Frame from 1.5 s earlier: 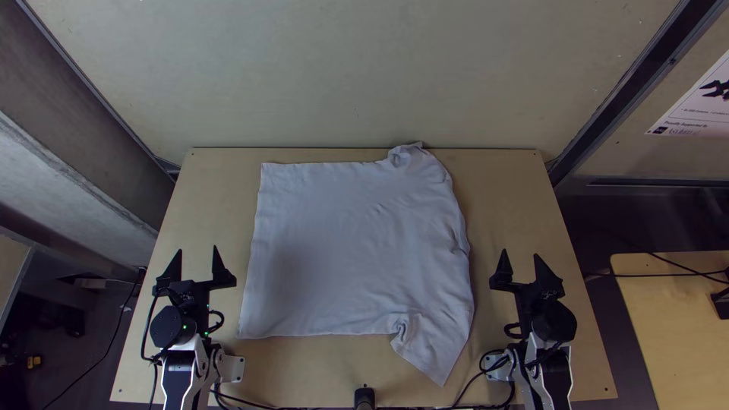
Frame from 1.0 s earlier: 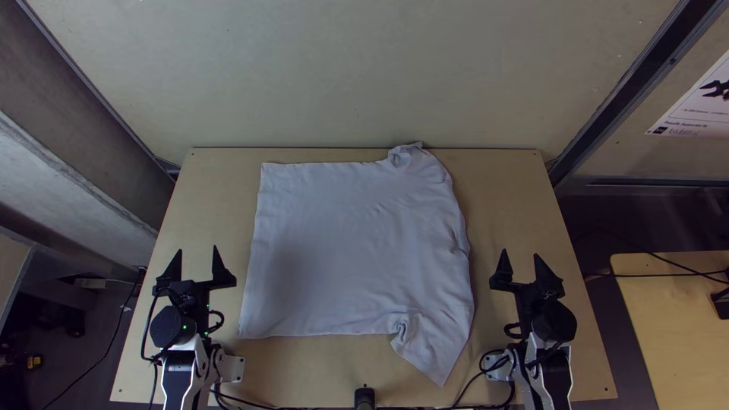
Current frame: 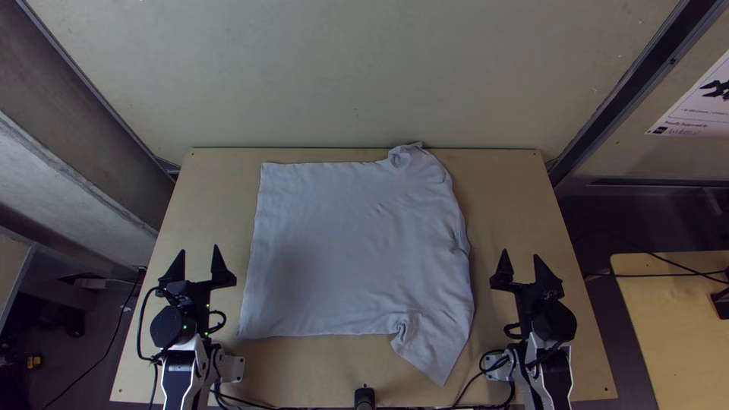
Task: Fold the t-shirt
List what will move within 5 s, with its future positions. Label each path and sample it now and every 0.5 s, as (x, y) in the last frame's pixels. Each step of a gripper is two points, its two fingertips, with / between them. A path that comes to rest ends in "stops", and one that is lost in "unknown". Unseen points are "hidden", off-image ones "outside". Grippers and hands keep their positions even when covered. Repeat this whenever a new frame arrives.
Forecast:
robot's left gripper: (185, 251)/(221, 246) (160, 233)/(202, 227) (129, 162)/(177, 155) (163, 101)/(206, 98) (208, 118)/(242, 118) (234, 149)/(263, 148) (241, 166)/(268, 165) (250, 166)/(277, 167) (252, 163)/(280, 164) (255, 149)/(284, 151) (254, 147)/(284, 149)
robot's right gripper: (502, 249)/(535, 255) (533, 220)/(573, 227) (550, 154)/(595, 162) (535, 91)/(576, 100) (497, 106)/(530, 114) (472, 129)/(501, 137) (471, 128)/(500, 135) (463, 132)/(491, 139) (438, 150)/(464, 153) (425, 158)/(450, 159) (424, 160)/(449, 161)

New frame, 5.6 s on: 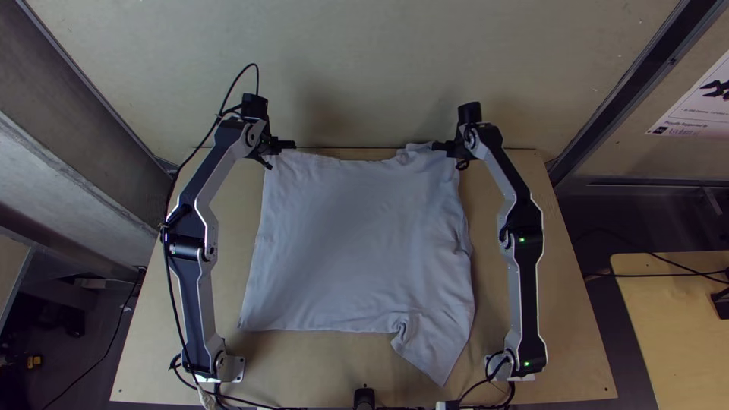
light grey t-shirt: (364, 248) (368, 241) (368, 240) (368, 246) (368, 257) (368, 261) stops
robot's left gripper: (256, 147)/(281, 147) (258, 146)/(258, 146) (256, 147)/(256, 147) (256, 152)/(256, 152) (252, 173)/(252, 173) (251, 201)/(251, 201) (239, 212)/(268, 211) (232, 207)/(261, 206) (220, 236)/(251, 239) (223, 289)/(253, 301) (227, 306)/(256, 319)
robot's right gripper: (439, 150)/(466, 153) (448, 141)/(475, 145) (455, 138)/(483, 141) (458, 161)/(488, 165) (459, 188)/(490, 190) (458, 220)/(488, 220) (457, 232)/(486, 233) (474, 222)/(506, 227) (483, 242)/(518, 249) (466, 266)/(502, 269) (467, 275)/(503, 278)

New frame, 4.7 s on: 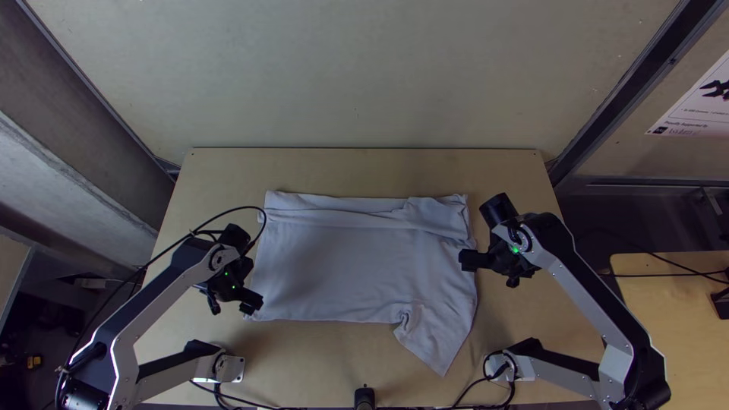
light grey t-shirt: (368, 265) (368, 265) (369, 265) (369, 264) (369, 263) (370, 259) (369, 247) (368, 235) (368, 229) stops
robot's left gripper: (222, 298)/(251, 312) (230, 307)/(259, 321) (235, 301)/(264, 313) (234, 299)/(263, 310) (231, 296)/(261, 306) (226, 287)/(256, 295) (224, 261)/(255, 267) (233, 237)/(263, 243) (241, 210)/(270, 217) (248, 200)/(276, 206) (240, 196)/(267, 199)
robot's right gripper: (466, 268)/(502, 272) (466, 285)/(501, 287) (456, 321)/(490, 320) (447, 336)/(480, 333) (440, 339)/(471, 330) (450, 313)/(482, 309) (454, 280)/(486, 278) (455, 251)/(487, 250) (450, 228)/(480, 228) (449, 214)/(477, 215) (474, 206)/(505, 205)

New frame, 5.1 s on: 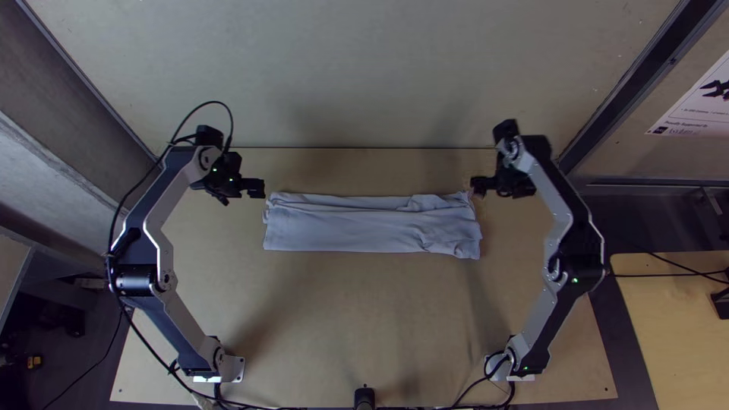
light grey t-shirt: (371, 224) (371, 224) (371, 224) (373, 224) (376, 224) (325, 225) (296, 225) (299, 224) (301, 224) (305, 224) (311, 225)
robot's left gripper: (237, 196)/(264, 197) (237, 206)/(259, 200) (253, 219)/(268, 210) (288, 218)/(306, 214) (293, 218)/(317, 218) (245, 221)/(272, 220) (172, 216)/(205, 218) (182, 187)/(216, 198) (234, 182)/(266, 197) (290, 193)/(319, 205) (353, 224)/(380, 228)
robot's right gripper: (482, 195)/(514, 195) (502, 155)/(539, 160) (505, 139)/(543, 146) (503, 144)/(540, 152) (502, 163)/(539, 171) (498, 168)/(534, 178) (494, 171)/(530, 180) (494, 177)/(529, 186) (504, 180)/(539, 191) (503, 191)/(538, 202) (498, 211)/(532, 221)

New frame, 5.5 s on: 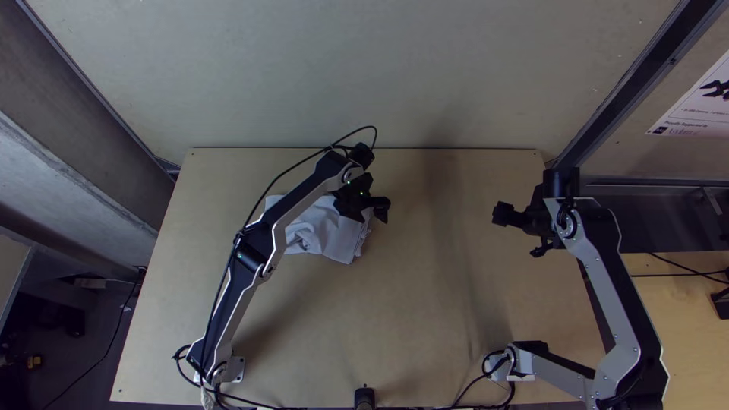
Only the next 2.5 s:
robot's left gripper: (360, 220)/(387, 221) (274, 151)/(308, 154) (162, 156)/(207, 156) (130, 218)/(180, 217) (138, 248)/(186, 243) (181, 252)/(220, 249)
robot's right gripper: (495, 214)/(529, 224) (510, 156)/(547, 165) (519, 134)/(563, 134) (555, 205)/(604, 205) (533, 242)/(578, 241) (482, 250)/(519, 245)

